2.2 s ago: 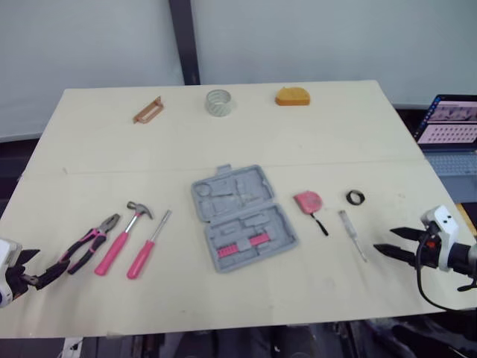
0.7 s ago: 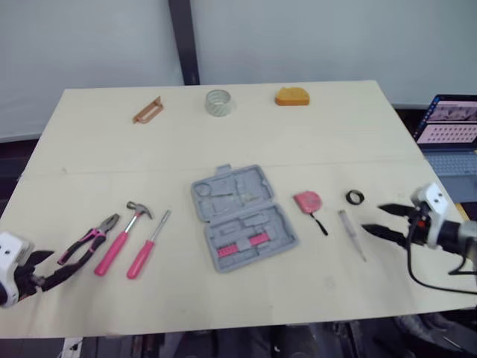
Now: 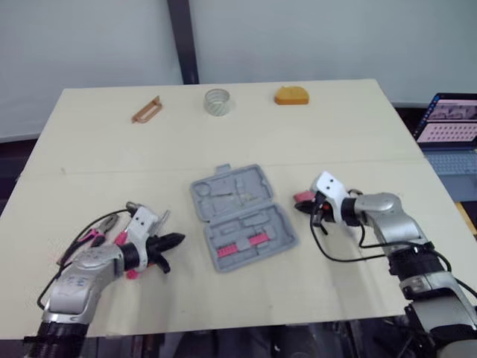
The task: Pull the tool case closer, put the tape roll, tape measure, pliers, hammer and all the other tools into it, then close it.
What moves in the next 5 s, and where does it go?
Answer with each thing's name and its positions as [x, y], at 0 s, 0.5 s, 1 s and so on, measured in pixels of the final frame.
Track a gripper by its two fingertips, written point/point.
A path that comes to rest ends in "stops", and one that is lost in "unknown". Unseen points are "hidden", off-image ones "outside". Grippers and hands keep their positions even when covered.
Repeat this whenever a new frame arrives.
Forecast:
grey tool case: [244, 219] [244, 219] [244, 222] [244, 235] [244, 254] [243, 273] [243, 284] [244, 289] stops
left gripper: [185, 235]/[184, 238] [206, 225]/[204, 227] [208, 222]/[206, 225] [208, 232]/[206, 235] [206, 249]/[204, 252] [204, 266]/[203, 269] [203, 277]/[202, 280] [203, 283]/[202, 286] stops
right gripper: [295, 204]/[294, 207] [281, 198]/[280, 200] [276, 207]/[275, 209] [277, 224]/[276, 227] [279, 244]/[278, 246] [281, 264]/[280, 266] [282, 275]/[281, 277] [282, 280]/[282, 282] stops

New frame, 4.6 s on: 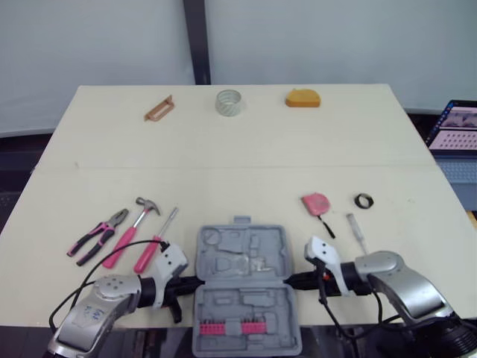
black tape roll: [364, 201] [364, 201] [364, 201] [364, 201] [364, 201] [356, 196] [353, 195] [356, 196] [359, 197] stops
pink tape measure: [316, 204] [316, 204] [316, 204] [316, 204] [316, 204] [309, 202] [306, 201] [309, 202] [312, 202] stops
left gripper: [205, 281]/[204, 283] [205, 281]/[203, 283] [203, 280]/[202, 282] [184, 273]/[186, 277] [89, 249]/[116, 264] [20, 264]/[52, 268] [13, 267]/[46, 270] [119, 224]/[142, 239] [211, 190]/[226, 216] [244, 191]/[257, 220] [277, 191]/[289, 225]
right gripper: [284, 280]/[283, 283] [284, 280]/[283, 283] [285, 280]/[284, 283] [298, 271]/[297, 275] [368, 228]/[359, 240] [417, 227]/[396, 238] [418, 227]/[397, 238] [381, 209]/[366, 218] [353, 194]/[342, 202] [357, 192]/[347, 200] [361, 190]/[352, 198]

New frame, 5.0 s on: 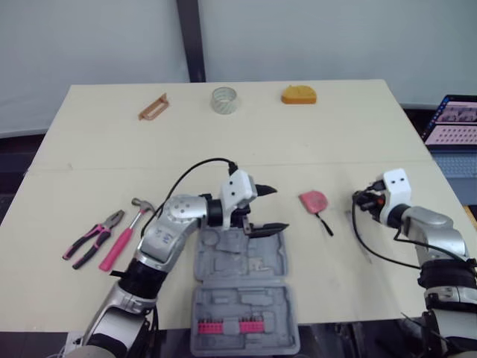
black tape roll: [360, 198] [359, 198] [359, 197] [359, 195] [300, 195] [221, 227] [209, 233] [200, 237] stops
pink tape measure: [314, 202] [314, 202] [314, 202] [314, 202] [312, 202] [309, 201] [307, 201] stops
left gripper: [277, 191]/[289, 225] [278, 192]/[290, 226] [278, 193]/[290, 226] [279, 193]/[291, 227] [215, 199]/[226, 231] [169, 235]/[180, 271] [165, 236]/[179, 270] [162, 236]/[177, 269] [160, 236]/[176, 267] [161, 235]/[177, 265] [162, 233]/[178, 263]
right gripper: [361, 190]/[352, 198] [358, 192]/[350, 199] [357, 193]/[351, 200] [358, 193]/[353, 201] [297, 195]/[293, 199] [216, 227]/[212, 232] [206, 232]/[203, 238] [198, 236]/[195, 243] [198, 237]/[195, 245] [195, 236]/[192, 251] [194, 229]/[193, 237]

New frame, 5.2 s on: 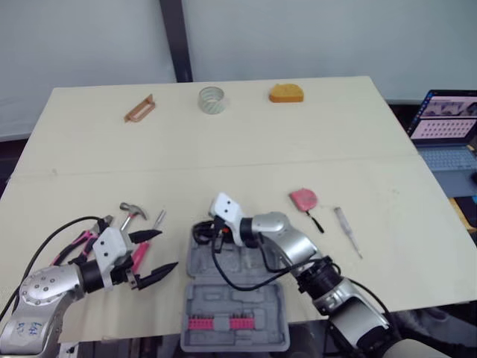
left gripper: [162, 232]/[179, 262] [162, 232]/[178, 262] [162, 230]/[178, 260] [162, 230]/[178, 260] [162, 230]/[178, 260] [162, 230]/[178, 260] [162, 230]/[178, 260] [123, 227]/[144, 252] [84, 232]/[110, 250] [46, 246]/[76, 259] [8, 260]/[42, 268]
right gripper: [194, 226]/[193, 231] [194, 228]/[193, 233] [195, 219]/[190, 233] [194, 223]/[191, 231] [194, 226]/[191, 232] [195, 231]/[193, 236] [196, 235]/[195, 239] [269, 212]/[262, 227] [326, 201]/[314, 222] [358, 209]/[342, 227] [389, 217]/[370, 232]

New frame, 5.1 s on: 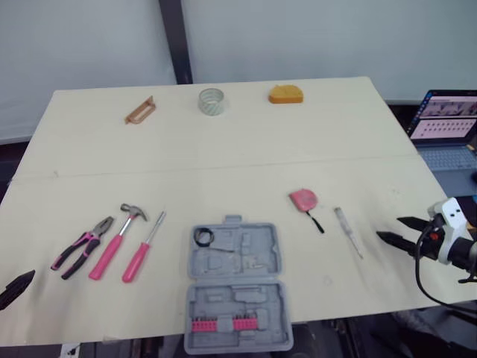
pink tape measure: [303, 201] [306, 201] [309, 201] [309, 201] [309, 205] [310, 224] [310, 254] [309, 277] stops
left gripper: [0, 263]/[35, 270] [94, 225]/[118, 247] [201, 205]/[213, 237] [241, 198]/[250, 234] [244, 200]/[251, 237] [240, 214]/[242, 253] [236, 231]/[235, 271] [235, 245]/[229, 286] [239, 249]/[233, 291] [240, 247]/[238, 289] [240, 246]/[238, 288]
right gripper: [396, 219]/[376, 233] [360, 206]/[340, 219] [321, 214]/[299, 226] [316, 214]/[296, 223] [311, 219]/[306, 222] [311, 240]/[308, 243] [307, 270]/[304, 273] [310, 289]/[304, 300] [324, 270]/[316, 304] [313, 258]/[317, 294] [307, 257]/[312, 290]

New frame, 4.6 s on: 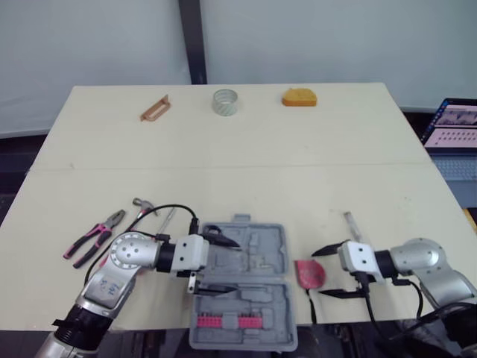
pink tape measure: [310, 274] [311, 274] [310, 267] [298, 247] [278, 233] [271, 236] [267, 236] stops
left gripper: [241, 246]/[238, 289] [240, 246]/[238, 288] [238, 245]/[237, 287] [231, 236]/[233, 276] [223, 225]/[229, 263] stops
right gripper: [311, 255]/[317, 292] [307, 257]/[311, 289] [304, 253]/[307, 282] [295, 234]/[298, 262] [279, 223]/[281, 247] [272, 226]/[274, 250] [268, 226]/[270, 250] [267, 224]/[270, 251] [268, 222]/[271, 253] [267, 221]/[269, 250] [262, 220]/[260, 241]

